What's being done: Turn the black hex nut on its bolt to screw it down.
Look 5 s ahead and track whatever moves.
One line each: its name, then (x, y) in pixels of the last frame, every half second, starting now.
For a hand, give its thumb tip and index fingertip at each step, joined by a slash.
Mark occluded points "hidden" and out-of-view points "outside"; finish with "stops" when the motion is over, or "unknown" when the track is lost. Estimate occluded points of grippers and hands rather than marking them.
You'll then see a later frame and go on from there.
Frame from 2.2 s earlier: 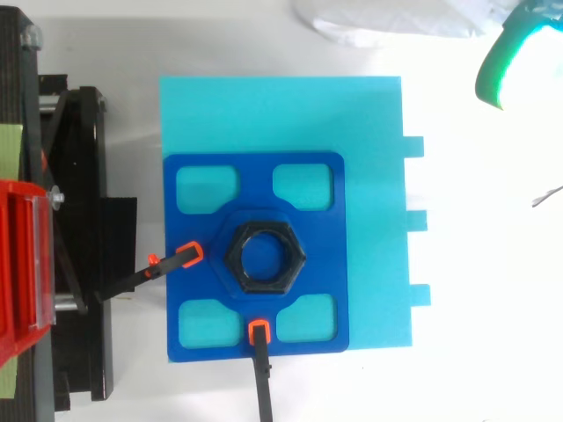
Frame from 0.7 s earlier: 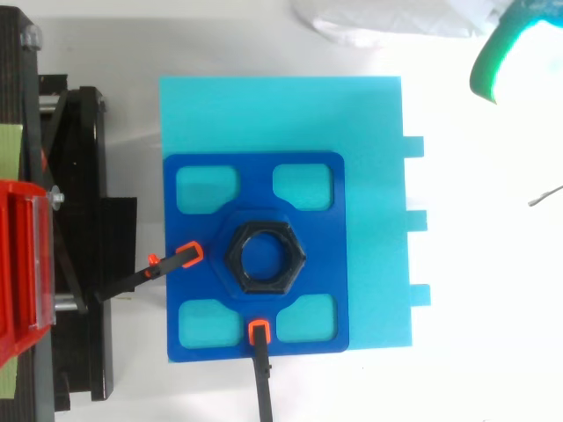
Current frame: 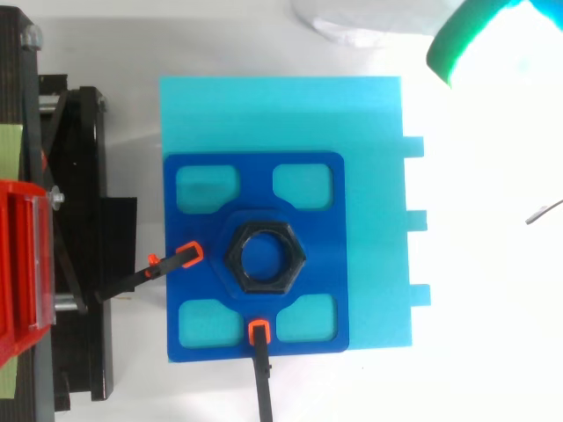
five-fingered robot hand: (561, 251)/(479, 88) (541, 262)/(343, 151) (448, 334)/(282, 225) (379, 378)/(238, 280) (347, 400)/(216, 313) (301, 395)/(183, 323) (288, 389)/(186, 318) (286, 380)/(190, 307) (285, 371)/(194, 296) (284, 371)/(201, 287) (283, 373)/(208, 280)

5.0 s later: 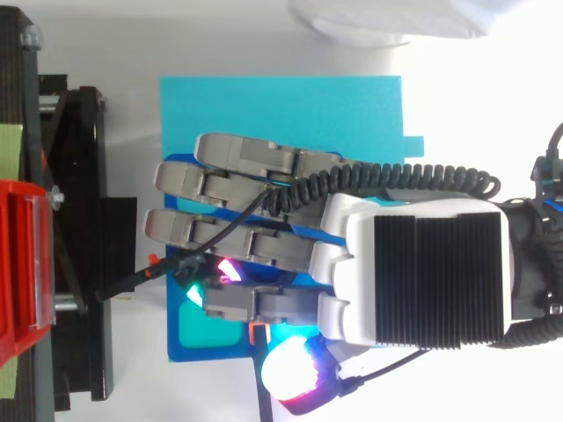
five-fingered robot hand: (283, 373)/(208, 280) (284, 369)/(210, 270) (287, 357)/(215, 247) (296, 322)/(225, 211) (290, 315)/(214, 203) (265, 352)/(181, 235) (268, 389)/(192, 272) (269, 399)/(196, 286) (269, 394)/(201, 278) (274, 372)/(203, 263) (278, 350)/(204, 248)

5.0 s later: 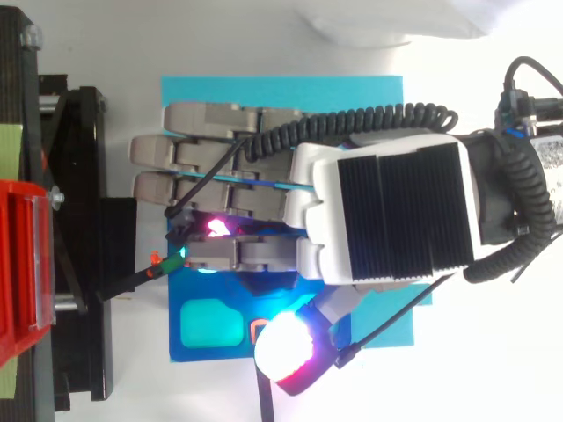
five-fingered robot hand: (278, 350)/(204, 248) (271, 352)/(192, 245) (264, 355)/(181, 243) (260, 362)/(173, 247) (264, 389)/(179, 280) (268, 415)/(185, 313) (266, 414)/(188, 311) (262, 407)/(191, 300) (261, 399)/(194, 289) (261, 390)/(198, 278) (262, 370)/(199, 261)

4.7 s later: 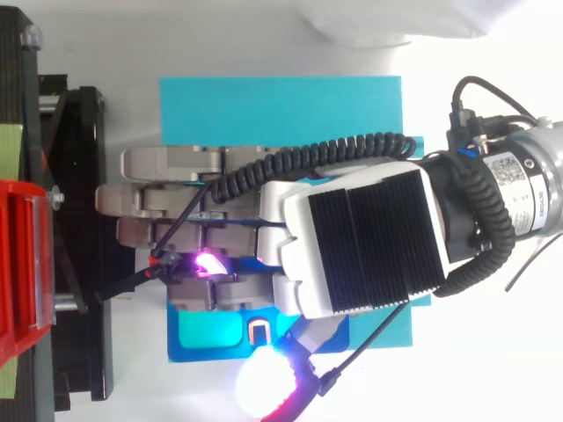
five-fingered robot hand: (260, 385)/(199, 271) (263, 360)/(199, 255) (274, 332)/(208, 234) (274, 359)/(199, 260) (275, 386)/(190, 285) (276, 410)/(186, 313) (278, 408)/(202, 308) (278, 394)/(207, 288) (278, 364)/(202, 262) (292, 309)/(214, 220) (289, 325)/(205, 229)

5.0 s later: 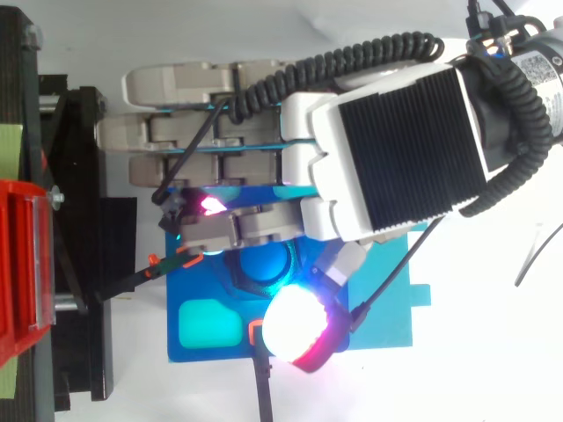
five-fingered robot hand: (289, 325)/(205, 229) (282, 379)/(189, 283) (262, 367)/(178, 329) (269, 399)/(178, 332) (278, 382)/(183, 309) (283, 363)/(184, 305) (290, 377)/(185, 304) (289, 391)/(185, 321) (288, 394)/(193, 326) (287, 390)/(200, 320) (289, 380)/(203, 303)

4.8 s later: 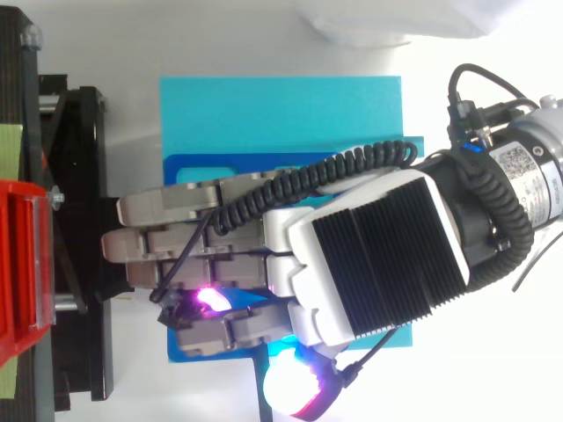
five-fingered robot hand: (287, 383)/(202, 309) (293, 375)/(205, 294) (299, 366)/(207, 279) (304, 347)/(209, 261) (314, 319)/(217, 239) (325, 307)/(226, 226) (319, 350)/(213, 263) (298, 400)/(193, 311) (288, 400)/(191, 316) (285, 392)/(190, 306) (283, 384)/(189, 296)

